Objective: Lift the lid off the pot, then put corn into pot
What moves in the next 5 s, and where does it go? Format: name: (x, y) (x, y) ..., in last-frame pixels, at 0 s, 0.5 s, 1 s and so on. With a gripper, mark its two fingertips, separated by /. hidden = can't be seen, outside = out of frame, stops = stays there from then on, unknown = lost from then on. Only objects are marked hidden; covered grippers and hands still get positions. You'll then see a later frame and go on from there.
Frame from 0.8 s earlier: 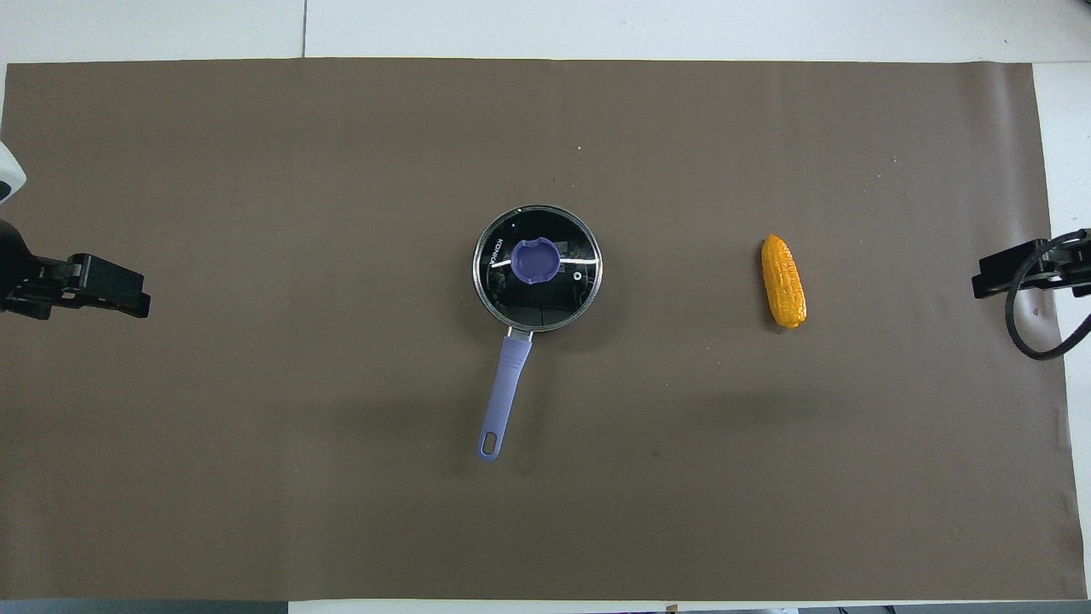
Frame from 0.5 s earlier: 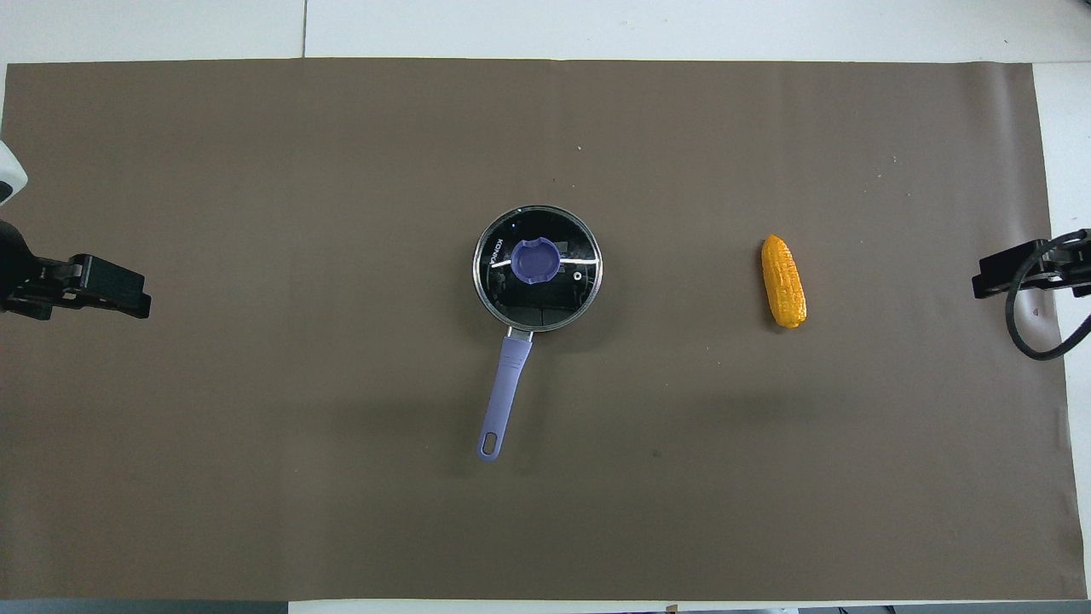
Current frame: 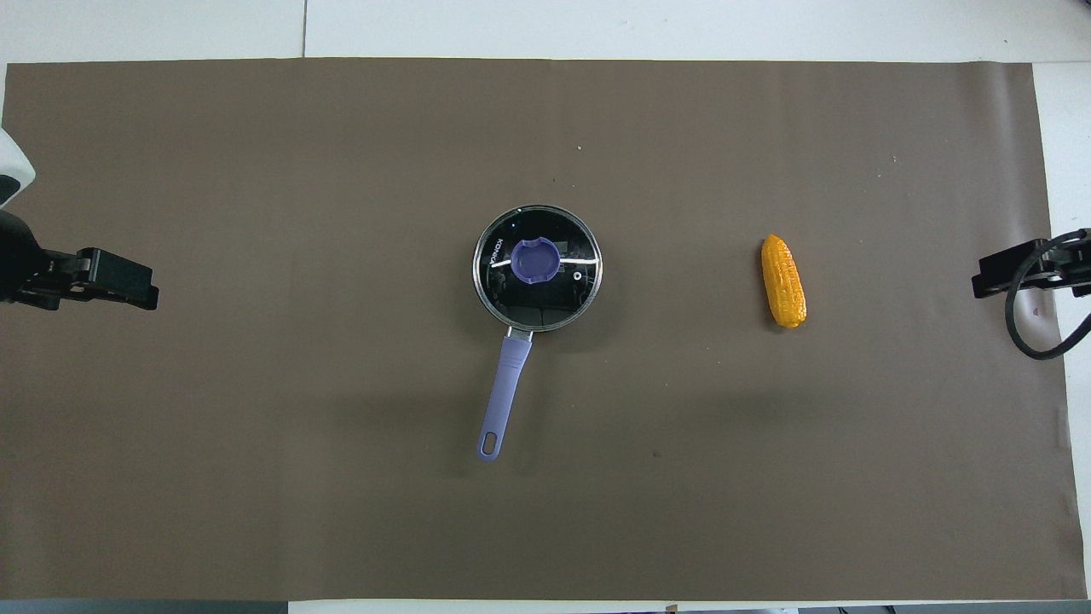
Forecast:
glass lid with purple knob: (537, 268) (537, 268) (537, 268) (537, 268) (537, 268) (537, 268) (537, 268) (537, 268) (537, 268) (533, 264) (354, 227)
yellow corn cob: (782, 281) (782, 281) (782, 281) (782, 281) (782, 281) (782, 281) (780, 281) (782, 279) (838, 250) (855, 230) (763, 219)
robot's left gripper: (149, 295)/(55, 297) (398, 266)/(314, 269) (542, 242)/(473, 250) (557, 238)/(488, 244) (566, 249)/(499, 252) (569, 253)/(506, 256) (566, 261)/(507, 263) (564, 262)/(509, 264) (559, 261)/(512, 263) (558, 255)/(510, 258) (385, 207)/(329, 218)
robot's right gripper: (1074, 286)/(981, 288) (1075, 286)/(982, 288) (1016, 273)/(926, 282) (872, 254)/(803, 264) (827, 267)/(771, 273) (800, 281)/(754, 287) (792, 288)/(758, 293) (788, 288)/(764, 292) (840, 260)/(811, 265) (877, 240)/(844, 247) (789, 226)/(756, 233)

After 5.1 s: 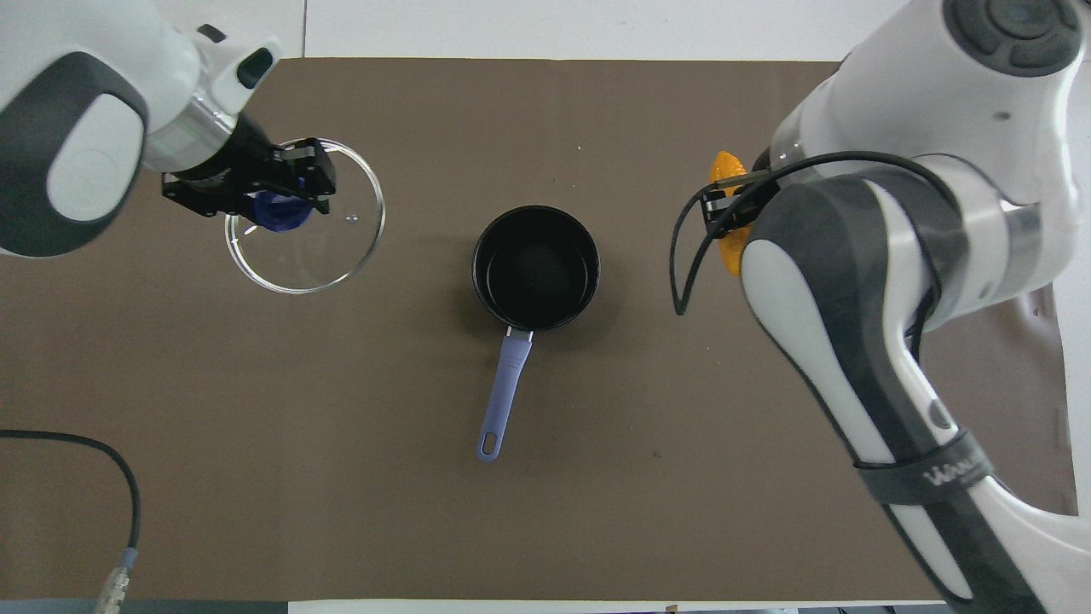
glass lid with purple knob: (305, 217) (173, 246) (187, 284) (193, 293) stops
yellow corn cob: (738, 217) (573, 252) (534, 268) (539, 273) (545, 274) (540, 274) stops
robot's left gripper: (324, 204)/(267, 215) (177, 241)/(129, 248) (194, 279)/(151, 284) (198, 288)/(156, 291) (201, 291)/(159, 290) (205, 290)/(148, 289) (181, 243)/(109, 242) (118, 286)/(25, 285) (148, 310)/(58, 306) (130, 294)/(35, 290) (132, 295)/(38, 292)
robot's right gripper: (754, 224)/(722, 229) (597, 253)/(568, 255) (549, 274)/(522, 275) (557, 278)/(525, 279) (630, 245)/(564, 246) (860, 221)/(780, 227) (979, 259)/(888, 265) (1053, 270)/(963, 273) (1054, 298)/(962, 302) (1085, 284)/(993, 283) (1087, 284)/(994, 283)

